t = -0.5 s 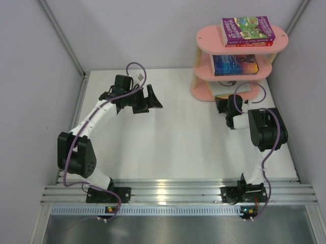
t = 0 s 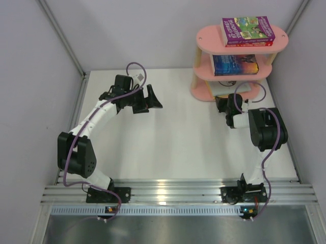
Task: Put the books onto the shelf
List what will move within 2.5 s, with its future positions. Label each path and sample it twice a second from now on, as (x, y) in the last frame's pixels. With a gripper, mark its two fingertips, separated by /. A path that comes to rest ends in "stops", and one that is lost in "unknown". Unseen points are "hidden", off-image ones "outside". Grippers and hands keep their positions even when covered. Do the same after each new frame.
robot's left gripper: (149, 111)/(161, 106) (149, 110)/(161, 105) (148, 110)/(161, 106) (147, 109)/(160, 105) (146, 106)/(158, 102) (140, 97)/(152, 98)
robot's right gripper: (216, 98)/(216, 98) (215, 97)/(215, 97) (214, 96)/(214, 97) (213, 96)/(213, 96) (211, 104)/(211, 104) (225, 95)/(239, 99)

